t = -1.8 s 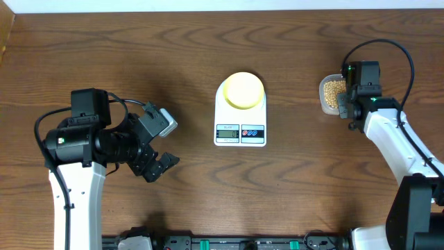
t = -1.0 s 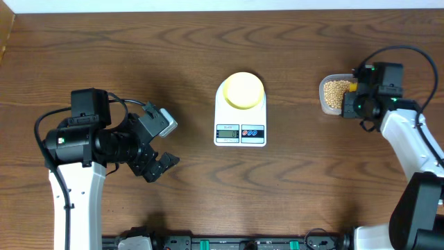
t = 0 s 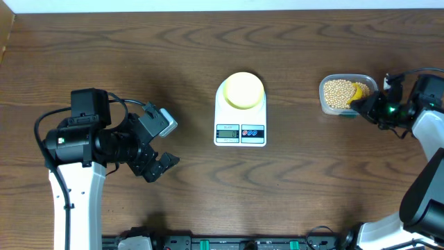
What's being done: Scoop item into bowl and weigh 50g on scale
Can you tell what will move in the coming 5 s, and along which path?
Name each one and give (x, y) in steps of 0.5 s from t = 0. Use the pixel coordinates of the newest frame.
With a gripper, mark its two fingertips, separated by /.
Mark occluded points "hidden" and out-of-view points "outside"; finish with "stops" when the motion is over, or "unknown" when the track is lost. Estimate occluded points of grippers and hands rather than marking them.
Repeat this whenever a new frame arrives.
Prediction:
yellow measuring scoop: (357, 94) (363, 94) (364, 95) (360, 94) (338, 88) (304, 83) (269, 78) (261, 81) (253, 84) stops
robot's right gripper: (353, 104)/(353, 104) (365, 101)/(365, 101) (370, 105)/(370, 105) (371, 103)/(371, 103) (352, 98)/(352, 98) (310, 92)/(310, 92) (278, 88)/(278, 88) (260, 93)/(260, 93) (257, 94)/(257, 94) (258, 94)/(258, 94) (261, 92)/(261, 92)

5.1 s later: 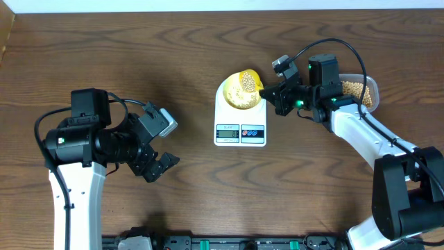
yellow measuring scoop: (253, 83) (253, 85) (253, 86) (253, 87) (253, 87) (254, 87) (256, 85) (255, 83) (252, 83) (248, 83) (274, 86)
robot's right gripper: (261, 93)/(261, 93) (257, 95)/(257, 95) (261, 95)/(261, 95) (262, 98)/(262, 98) (262, 98)/(262, 98) (262, 97)/(262, 97) (265, 95)/(265, 95) (265, 90)/(265, 90) (261, 92)/(261, 92) (255, 94)/(255, 94) (272, 81)/(272, 81)

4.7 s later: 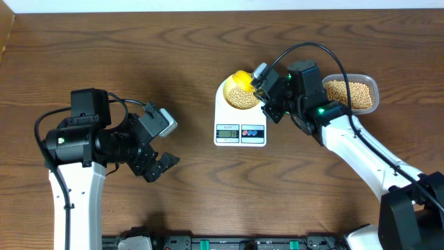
yellow measuring scoop: (246, 83) (293, 88) (339, 93) (367, 96) hidden hidden (347, 91) (356, 95) (357, 89) (310, 80) (267, 78)
robot's right gripper: (256, 94)/(256, 94) (314, 78)/(314, 78) (362, 106)/(362, 106) (371, 101)/(371, 101) (359, 101)/(359, 101) (346, 103)/(346, 103) (345, 101)/(345, 101) (360, 102)/(360, 102) (365, 96)/(365, 96) (316, 85)/(316, 85) (271, 87)/(271, 87)

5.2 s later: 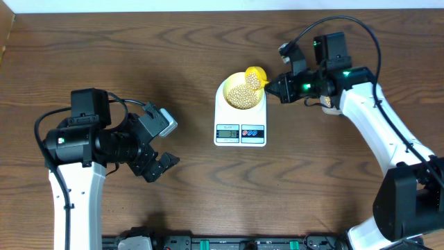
yellow measuring scoop: (258, 80) (255, 82) (256, 81) (253, 78) (255, 77) (253, 74) (297, 64) (353, 72) hidden hidden hidden
robot's right gripper: (266, 88)/(266, 88) (263, 90)/(263, 90) (263, 89)/(263, 89) (261, 88)/(261, 88) (262, 88)/(262, 88) (260, 85)/(260, 85) (284, 76)/(284, 76) (369, 92)/(369, 92) (360, 100)/(360, 100) (356, 97)/(356, 97) (344, 99)/(344, 99)

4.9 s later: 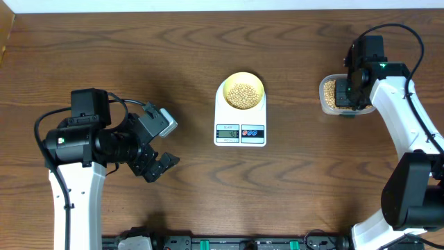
yellow measuring scoop: hidden hidden (355, 96) (341, 89) (323, 80) (284, 79) (252, 79) (249, 78) (249, 78) (252, 79) (257, 79)
robot's right gripper: (347, 99)/(347, 99) (348, 99)/(348, 99) (357, 101)/(357, 101) (366, 97)/(366, 97) (341, 87)/(341, 87) (284, 83)/(284, 83) (263, 87)/(263, 87) (256, 84)/(256, 84) (256, 87)/(256, 87) (259, 85)/(259, 85) (266, 86)/(266, 86)

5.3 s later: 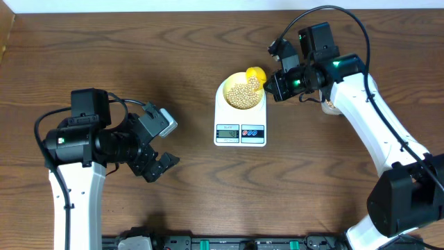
yellow measuring scoop: (257, 80) (257, 79) (257, 78) (257, 77) (257, 77) (255, 77) (253, 76) (252, 75) (298, 72) (344, 84) hidden
robot's right gripper: (266, 87)/(266, 87) (265, 86)/(265, 86) (264, 84)/(264, 84) (265, 83)/(265, 83) (265, 84)/(265, 84) (262, 84)/(262, 84) (261, 84)/(261, 84) (257, 85)/(257, 85) (307, 79)/(307, 79) (357, 94)/(357, 94) (360, 90)/(360, 90)

